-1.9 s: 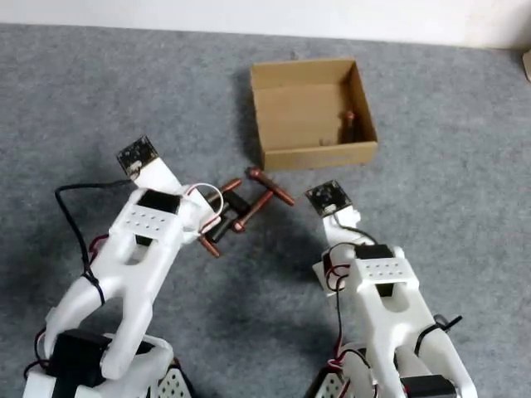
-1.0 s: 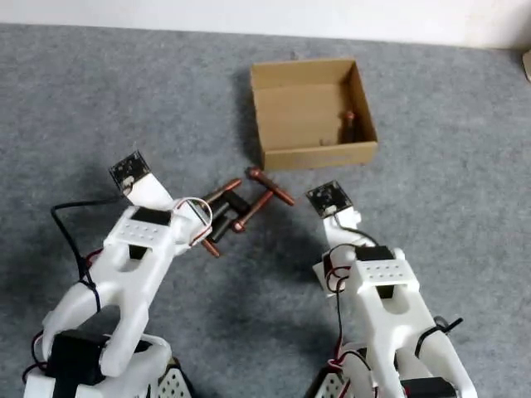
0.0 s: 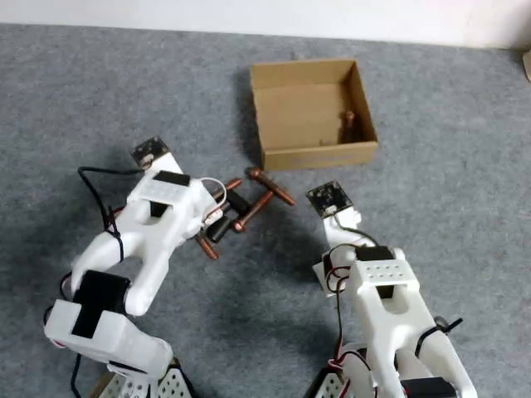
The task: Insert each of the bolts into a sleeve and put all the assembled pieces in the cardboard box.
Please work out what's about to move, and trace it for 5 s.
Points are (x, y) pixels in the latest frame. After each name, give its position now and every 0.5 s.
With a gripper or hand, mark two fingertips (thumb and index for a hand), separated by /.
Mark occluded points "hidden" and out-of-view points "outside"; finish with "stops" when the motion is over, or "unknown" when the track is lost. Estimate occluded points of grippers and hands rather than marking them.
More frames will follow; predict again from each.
copper bolt: (200, 239) (192, 231) (170, 192) (217, 191) (239, 194) (247, 197) (243, 191) (239, 191) (244, 198) (246, 197) (248, 201)
black sleeve: hidden hidden (319, 249) (280, 241) (265, 238) (270, 232) (275, 226) stops
left gripper: (190, 233)/(201, 227) (184, 221)/(196, 218) (167, 188)/(178, 189) (211, 183)/(225, 181) (231, 186)/(246, 181) (238, 193)/(253, 186) (231, 189)/(247, 180) (227, 189)/(243, 179) (234, 196)/(249, 187) stops
right gripper: (327, 262)/(340, 257) (327, 262)/(340, 257) (314, 248)/(327, 241) (272, 243)/(287, 233) (255, 240)/(270, 230) (259, 235)/(275, 224) (264, 228)/(281, 217) stops

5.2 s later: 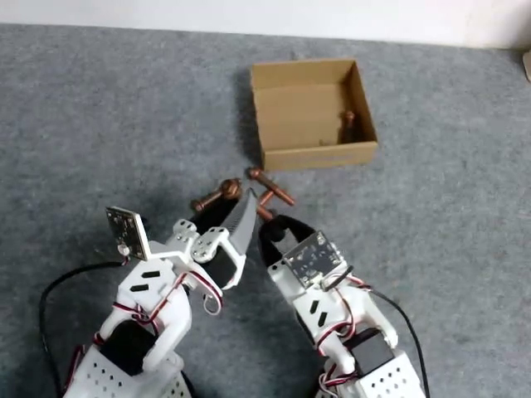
copper bolt: (248, 201) (250, 205) (254, 211) (269, 222) (277, 218) (283, 224) (289, 227) (295, 223) (308, 174) (329, 132) (337, 124)
black sleeve: (274, 228) (270, 230) (272, 230) (275, 231) (283, 229) (286, 228) (289, 227) (294, 222) (306, 173) hidden hidden
left gripper: (236, 197)/(251, 188) (238, 201)/(252, 193) (244, 206)/(257, 198) (261, 213)/(273, 207) (268, 208)/(284, 205) (266, 210)/(300, 209) (255, 207)/(297, 207) (204, 184)/(220, 180) (189, 185)/(197, 182) (186, 188)/(192, 186) (186, 188)/(192, 186)
right gripper: (261, 229)/(280, 216) (259, 231)/(277, 219) (260, 232)/(278, 220) (263, 232)/(282, 221) (272, 228)/(290, 217) (274, 229)/(293, 218) (277, 228)/(296, 217) (283, 222)/(301, 212) (295, 172)/(314, 164) (320, 129)/(337, 126) (329, 119)/(347, 119)
human hand on the right: outside outside outside outside outside outside outside outside outside (446, 373)/(403, 363) (424, 371)/(388, 365)

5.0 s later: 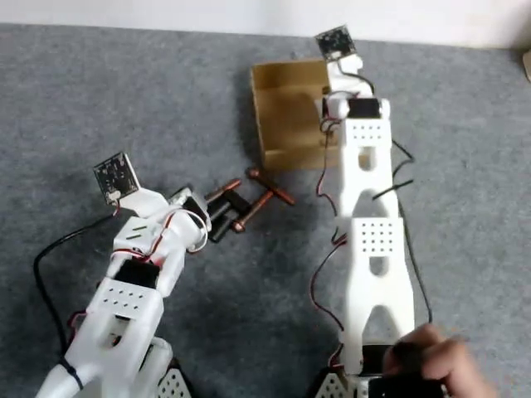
left gripper: (186, 188)/(192, 186) (186, 188)/(192, 186) (186, 188)/(192, 186) (179, 187)/(186, 184) (187, 193)/(197, 189) (231, 192)/(247, 186) (243, 184)/(262, 173) (251, 189)/(271, 173) (253, 193)/(274, 176) (251, 193)/(272, 177) (250, 193)/(268, 180)
right gripper: (329, 119)/(347, 119) (329, 119)/(350, 120) (332, 114)/(357, 117) (343, 116)/(370, 115) (348, 195)/(374, 190) (364, 261)/(387, 258) (357, 270)/(379, 267) stops
human hand on the right: (424, 371)/(388, 365) (423, 390)/(382, 376) outside outside outside outside outside outside outside outside outside

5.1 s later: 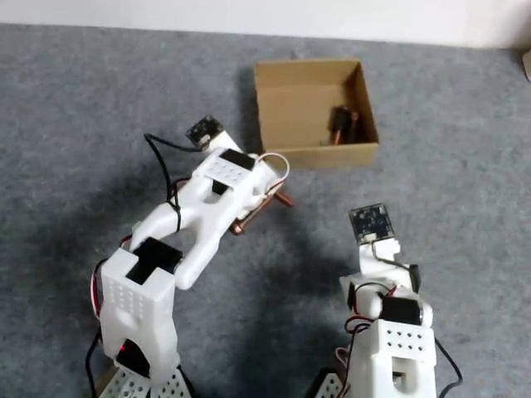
copper bolt: (269, 187) (259, 199) (248, 207) (241, 212) (222, 211) (176, 194) (121, 205) (86, 215) (77, 218) stops
copper bolt: (252, 214) (246, 226) (236, 238) (231, 240) (231, 240) (231, 240) (231, 240) (231, 240) hidden hidden hidden
left gripper: (250, 193)/(267, 181) (245, 199)/(258, 189) (239, 203)/(250, 197) (234, 205)/(246, 203) (217, 203)/(229, 203) (172, 193)/(184, 191) (118, 205)/(130, 201) (82, 215)/(94, 208) (74, 217)/(85, 209) stops
right gripper: (356, 273)/(377, 269) (356, 273)/(377, 269) (356, 273)/(377, 269) (356, 273)/(377, 269) (345, 273)/(368, 268) (317, 275)/(343, 264) (249, 265)/(270, 245) (206, 257)/(221, 230) (200, 253)/(210, 226) (201, 250)/(210, 227) (205, 246)/(213, 230)

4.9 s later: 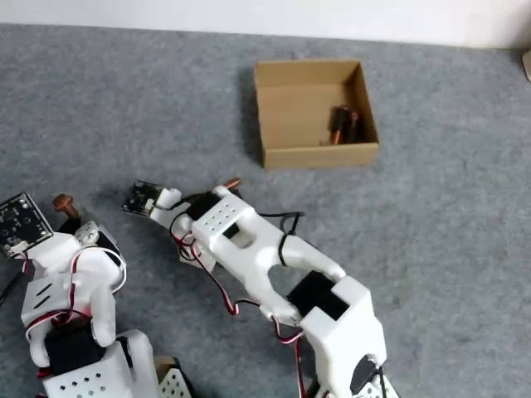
copper bolt: (77, 218) (77, 218) (77, 218) (132, 204) (200, 187) (236, 182) (246, 193) (254, 199) (262, 204) (262, 205) (253, 199)
black sleeve: hidden hidden hidden hidden (279, 251) (276, 246) (276, 245) (279, 240) (281, 235) (283, 231) (282, 230)
left gripper: (74, 217)/(85, 209) (74, 217)/(85, 209) (74, 217)/(85, 209) (126, 203)/(141, 196) (192, 185)/(212, 181) (227, 179)/(246, 174) (238, 187)/(256, 185) (245, 193)/(263, 190) (253, 198)/(270, 196) (253, 199)/(270, 196) (242, 191)/(260, 188)
right gripper: (205, 246)/(212, 230) (206, 246)/(213, 231) (202, 241)/(210, 226) (231, 247)/(243, 233) (269, 256)/(284, 241) (266, 251)/(283, 238) (266, 250)/(283, 237) (269, 245)/(285, 232) (271, 240)/(287, 226) (272, 237)/(289, 223) (271, 236)/(289, 223)

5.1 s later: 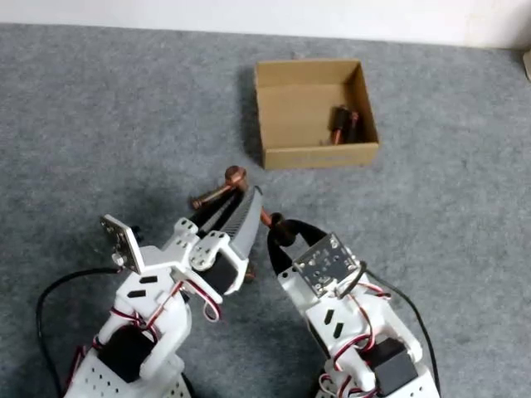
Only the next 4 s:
copper bolt: (251, 197) (261, 209) (271, 220) (282, 229) (286, 232) (303, 210) (329, 114) (326, 103) hidden
black sleeve: (282, 230) (283, 231) (283, 232) (285, 232) (286, 231) (303, 210) (328, 114) hidden hidden
left gripper: (240, 190)/(258, 187) (251, 201)/(268, 197) (262, 211)/(279, 208) (266, 211)/(291, 213) (225, 186)/(241, 184) (200, 167)/(209, 162) stops
right gripper: (271, 235)/(289, 223) (272, 236)/(289, 223) (273, 236)/(290, 223) (273, 235)/(291, 223) (274, 234)/(293, 222) (291, 211)/(310, 200) (316, 118)/(334, 108) (318, 104)/(334, 100) (316, 116)/(336, 114)
human hand on the right: outside outside outside outside outside outside outside (401, 368)/(364, 364) (389, 386)/(344, 377)

